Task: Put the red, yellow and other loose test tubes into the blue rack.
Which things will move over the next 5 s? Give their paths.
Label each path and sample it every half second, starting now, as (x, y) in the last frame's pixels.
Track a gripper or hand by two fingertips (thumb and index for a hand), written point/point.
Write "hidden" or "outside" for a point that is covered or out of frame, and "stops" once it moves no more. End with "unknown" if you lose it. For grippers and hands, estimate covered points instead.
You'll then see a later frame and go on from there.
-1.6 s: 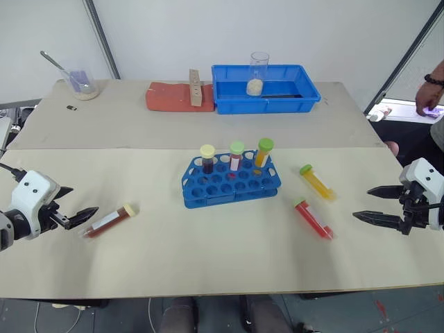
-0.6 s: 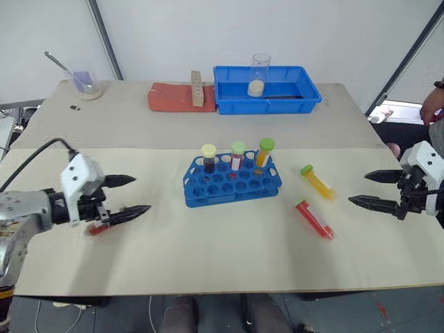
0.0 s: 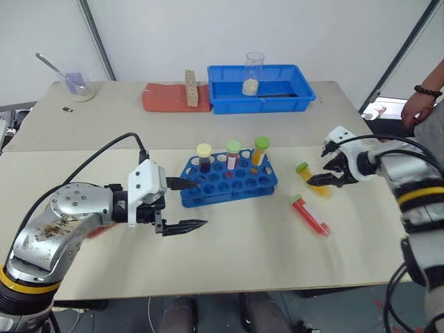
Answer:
yellow test tube with green cap: (314, 180) (317, 170) (320, 160) (289, 174) (274, 160) (266, 160) (263, 164) (266, 170) (267, 174) stops
left gripper: (208, 221)/(200, 185) (212, 220)/(203, 184) (215, 219)/(206, 183) (206, 207)/(194, 173) (208, 204)/(197, 171) (209, 203)/(197, 170) (210, 200)/(198, 169) (214, 195)/(199, 164) (213, 200)/(200, 169) (219, 217)/(209, 183) (225, 233)/(217, 197)
right gripper: (306, 182)/(323, 168) (308, 172)/(323, 161) (311, 163)/(323, 155) (279, 178)/(290, 166) (266, 161)/(278, 154) (258, 159)/(271, 154) (256, 165)/(272, 159) (260, 177)/(282, 168) (274, 191)/(298, 177) (285, 199)/(305, 186) (297, 207)/(313, 195)
human hand: (413, 124)/(407, 130) (417, 123)/(410, 128) (421, 121)/(413, 126) (422, 129)/(416, 136) (423, 127)/(418, 134) (420, 125)/(415, 132) (418, 124)/(413, 131) stops

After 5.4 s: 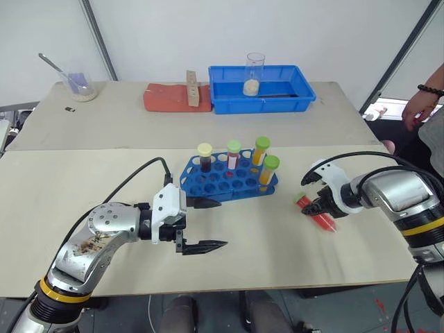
red test tube with light green cap: (316, 212) (252, 188) (236, 164) (236, 167) (236, 170) (236, 174) (237, 178) (239, 178) (240, 178) (242, 178) (244, 178)
brown test tube with pale yellow cap: hidden hidden (108, 221) (108, 221) (108, 221) (107, 221) (106, 221) (107, 220) (109, 218) (112, 212) (142, 192)
left gripper: (228, 243)/(222, 204) (205, 226)/(198, 190) (199, 214)/(189, 181) (201, 211)/(190, 178) (181, 214)/(171, 182) (148, 220)/(139, 190) (115, 225)/(107, 197) (117, 223)/(110, 199) (119, 221)/(114, 203) (123, 214)/(120, 201) (153, 192)/(150, 181)
right gripper: (301, 212)/(314, 201) (241, 185)/(252, 177) (226, 156)/(242, 153) (226, 160)/(242, 156) (225, 179)/(237, 168) (223, 208)/(231, 185) (222, 237)/(225, 201) (214, 234)/(219, 199) (209, 236)/(213, 200) (210, 236)/(215, 201) (232, 231)/(237, 196)

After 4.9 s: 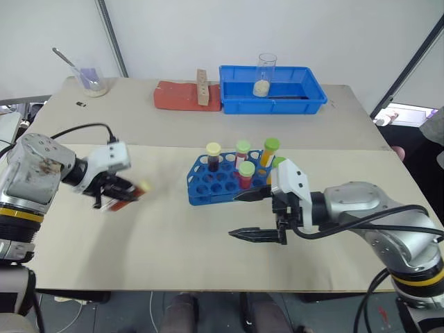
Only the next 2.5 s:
brown test tube with pale yellow cap: (126, 198) (205, 165) (212, 168) (218, 171) (213, 180) (214, 180)
left gripper: (138, 199)/(136, 187) (215, 165)/(207, 155) (221, 169)/(211, 159) (226, 173)/(215, 164) (218, 190)/(201, 168) (168, 207)/(151, 180)
right gripper: (228, 233)/(233, 198) (246, 222)/(255, 187) (249, 219)/(260, 187) (251, 216)/(265, 187) (254, 211)/(269, 183) (296, 207)/(307, 178)

